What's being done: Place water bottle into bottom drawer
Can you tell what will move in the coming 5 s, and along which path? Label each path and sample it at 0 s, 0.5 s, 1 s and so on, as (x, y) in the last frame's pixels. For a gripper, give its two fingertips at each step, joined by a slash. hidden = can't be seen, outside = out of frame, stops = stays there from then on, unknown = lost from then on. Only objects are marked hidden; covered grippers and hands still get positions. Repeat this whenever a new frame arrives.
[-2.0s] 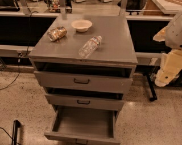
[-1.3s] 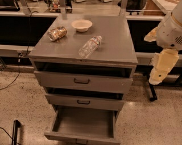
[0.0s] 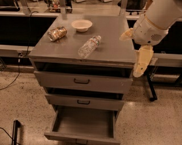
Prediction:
clear plastic water bottle: (89, 47) (89, 47) (89, 47) (89, 47) (89, 47) (89, 47) (89, 47) (89, 47) (90, 47) (92, 48) (97, 48)
robot gripper with yellow fingers: (119, 39)/(136, 77) (108, 35)/(130, 67) (102, 32)/(127, 61) (97, 31)/(125, 58) (92, 33)/(123, 54) (85, 36)/(118, 50) (81, 37)/(113, 47) (80, 39)/(107, 49) (83, 43)/(101, 50) (88, 45)/(99, 52) (93, 46)/(102, 53)

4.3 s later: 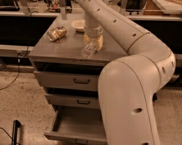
clear plastic water bottle: (91, 48) (95, 48) (100, 48) (102, 52) (101, 56) (99, 59) (96, 65) (101, 70) (101, 79) (97, 89) (96, 91)
robot gripper with yellow fingers: (86, 45)/(98, 51) (91, 46)/(101, 52) (96, 46)/(104, 54) (99, 49)/(105, 58) (97, 53)/(104, 61) (96, 57)/(102, 66) (95, 63)/(99, 72) (101, 69)/(103, 78) (101, 78)/(102, 87) (97, 89)/(98, 96) (96, 90)/(96, 98)

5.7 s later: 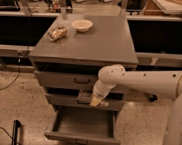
clear plastic water bottle: (92, 99) (95, 109) (94, 110) (97, 113) (99, 118) (99, 120) (98, 122) (96, 124) (95, 125) (94, 125) (93, 124)
robot gripper with yellow fingers: (92, 98)/(92, 106) (94, 108)/(94, 115) (94, 109)/(93, 117) (96, 112)/(95, 119) (98, 116)/(97, 123) (98, 118)/(97, 125) (98, 120)/(97, 127) (96, 121)/(94, 129) (95, 122)/(94, 131) (93, 122)/(92, 130) (92, 122)/(90, 130)

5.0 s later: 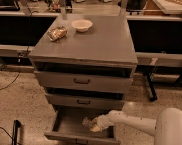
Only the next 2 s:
clear plastic water bottle: (93, 124) (92, 123) (92, 123) (90, 126) (85, 132)
robot gripper with yellow fingers: (92, 122)/(90, 130) (91, 121)/(90, 129) (91, 121)/(90, 129) (91, 118)/(90, 132) (93, 113)/(91, 138)

